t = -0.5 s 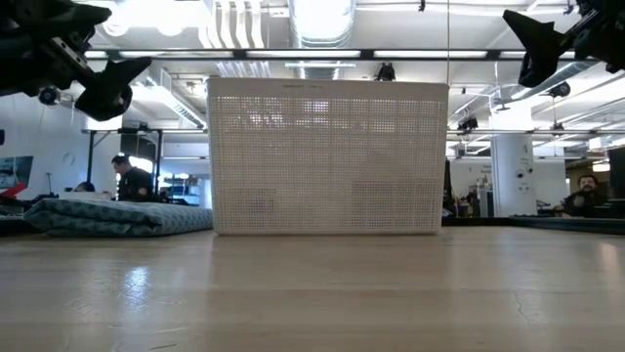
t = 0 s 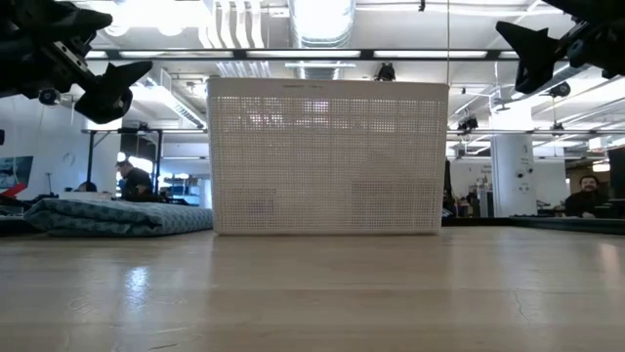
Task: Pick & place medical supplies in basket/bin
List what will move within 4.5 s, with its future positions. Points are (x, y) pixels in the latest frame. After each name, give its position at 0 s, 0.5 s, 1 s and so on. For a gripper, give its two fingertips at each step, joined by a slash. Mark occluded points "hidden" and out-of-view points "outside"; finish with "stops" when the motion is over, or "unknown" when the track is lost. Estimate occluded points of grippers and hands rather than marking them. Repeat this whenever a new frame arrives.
robot's left gripper: (152, 78)/(122, 38) (160, 84)/(138, 49) (169, 95)/(157, 64) (172, 115)/(163, 88) (173, 142)/(166, 118) (170, 165)/(165, 144) (167, 177)/(163, 159) stops
robot's right gripper: outside/(497, 24) outside/(499, 24) (507, 70)/(487, 93) (507, 73)/(486, 96) stops

